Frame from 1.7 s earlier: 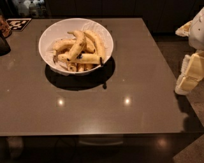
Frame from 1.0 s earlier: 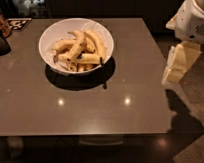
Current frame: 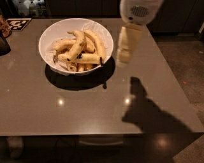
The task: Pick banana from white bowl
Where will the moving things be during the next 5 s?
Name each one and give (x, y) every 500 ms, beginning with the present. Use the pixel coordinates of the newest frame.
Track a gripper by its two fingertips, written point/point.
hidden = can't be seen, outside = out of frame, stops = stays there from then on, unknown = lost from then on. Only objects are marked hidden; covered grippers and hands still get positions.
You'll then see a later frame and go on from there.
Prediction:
robot gripper: (121, 65)/(127, 16) (107, 58)/(118, 14) (94, 56)/(112, 15) (81, 56)/(106, 17) (73, 55)/(102, 17) (68, 52)/(99, 17) (66, 47)/(101, 17) (67, 44)/(102, 18) (72, 43)/(103, 23) (75, 42)/(102, 27) (72, 42)/(98, 28)

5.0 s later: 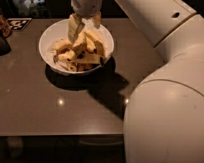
robot gripper: (72, 42)/(98, 28) (72, 43)/(95, 30) (72, 44)/(94, 33) (72, 45)/(93, 34) (71, 46)/(92, 36) (70, 44)/(92, 34) (65, 39)/(97, 25) (62, 33)/(98, 18) (63, 36)/(93, 22) (72, 38)/(87, 31) (76, 38)/(83, 35)

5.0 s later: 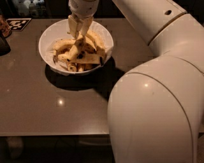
robot gripper: (76, 38)/(83, 35) (69, 40)/(88, 31) (67, 41)/(88, 31) (68, 42)/(87, 33) (72, 43)/(88, 37) (74, 42)/(85, 39) (75, 40)/(85, 36) (75, 38)/(84, 33) (73, 38)/(82, 32) (73, 37)/(82, 31) (73, 35)/(82, 30)

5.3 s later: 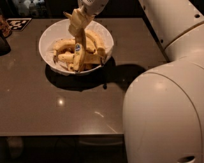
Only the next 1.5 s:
yellow banana: (79, 41) (78, 40) (82, 42) (85, 42)
robot gripper: (73, 35)/(83, 29) (72, 34)/(82, 29) (75, 35)/(85, 30) (78, 36)/(89, 31)

